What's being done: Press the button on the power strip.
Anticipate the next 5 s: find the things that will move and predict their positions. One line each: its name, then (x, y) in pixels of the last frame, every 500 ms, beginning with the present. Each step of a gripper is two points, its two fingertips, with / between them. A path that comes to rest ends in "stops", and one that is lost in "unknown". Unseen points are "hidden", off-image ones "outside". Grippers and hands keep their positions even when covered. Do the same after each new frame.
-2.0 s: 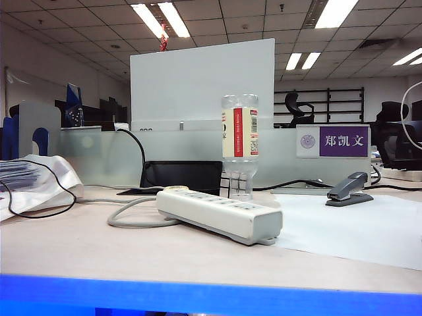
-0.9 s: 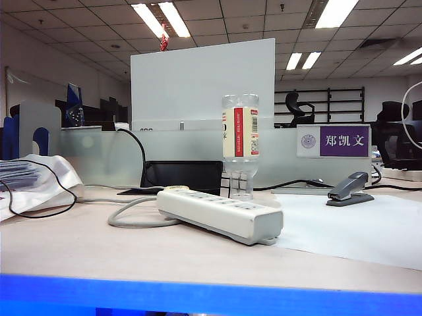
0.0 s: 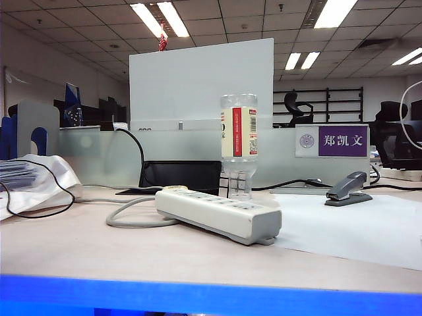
robot's left gripper: outside outside (6, 60)/(6, 60) (117, 104)/(117, 104) (149, 142)/(149, 142) (177, 163)/(177, 163) (185, 167)/(185, 167) (185, 176)/(185, 176) (186, 185)/(186, 185) (187, 192)/(187, 192) (188, 196)/(188, 196)
robot's right gripper: (355, 1)/(355, 1) (264, 38)/(264, 38) (280, 56)/(280, 56) (281, 51)/(281, 51) (285, 60)/(285, 60) (287, 64)/(287, 64) stops

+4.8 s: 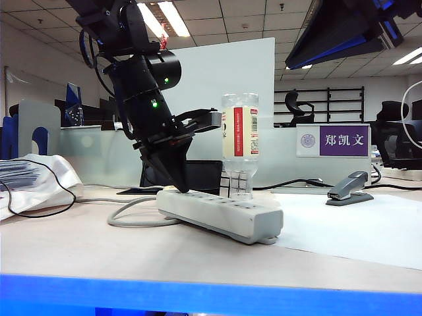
robot's left gripper: (187, 195)/(187, 195) (187, 175)/(187, 175) (186, 159)/(186, 159) (143, 70)/(143, 70) outside outside outside outside outside outside outside
robot's right gripper: (287, 66)/(287, 66) (289, 67)/(289, 67) (290, 60)/(290, 60) outside outside outside outside (418, 41)/(418, 41) (404, 77)/(404, 77) (398, 98)/(398, 98) (400, 97)/(400, 97)

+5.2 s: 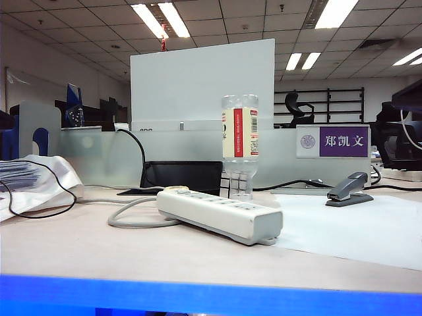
robot's right gripper: (400, 97)/(400, 97) (401, 97)/(401, 97) (401, 97)/(401, 97) (401, 97)/(401, 97) (401, 97)/(401, 97) (401, 97)/(401, 97) (401, 97)/(401, 97) (401, 97)/(401, 97) outside outside outside

